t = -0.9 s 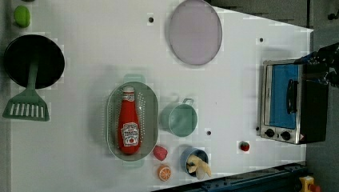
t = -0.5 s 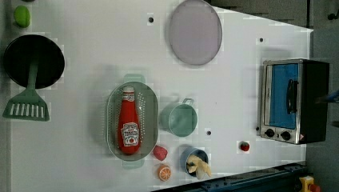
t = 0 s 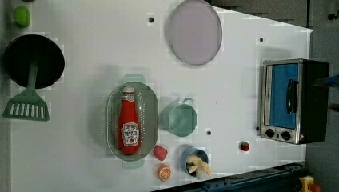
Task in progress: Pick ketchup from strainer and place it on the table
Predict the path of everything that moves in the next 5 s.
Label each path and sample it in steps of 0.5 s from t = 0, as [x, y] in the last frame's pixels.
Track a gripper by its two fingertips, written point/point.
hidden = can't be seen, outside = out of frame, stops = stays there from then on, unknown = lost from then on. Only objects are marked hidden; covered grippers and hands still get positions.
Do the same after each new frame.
red ketchup bottle: [129, 123] [129, 123] [129, 123] [129, 123] [129, 123] [128, 122] [125, 120] [137, 120] [154, 121] [184, 106] [223, 79]
black robot gripper: [313, 84]/[329, 107] [217, 115]/[220, 112] [169, 138]/[173, 137] [143, 143]/[147, 140] [122, 143]/[130, 141] [116, 136]/[133, 137] [116, 131]/[133, 132] [129, 131]/[145, 132] [145, 132]/[161, 134] [174, 116]/[190, 119] [214, 85]/[228, 93]

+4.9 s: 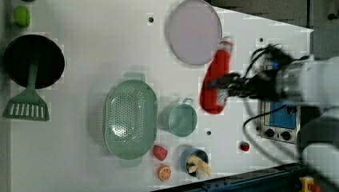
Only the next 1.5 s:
red ketchup bottle: [216, 79] [243, 81] [266, 83] [246, 92]
black robot gripper: [208, 85]/[221, 93] [236, 83]/[250, 93] [260, 83]/[275, 94] [238, 93]/[253, 101]

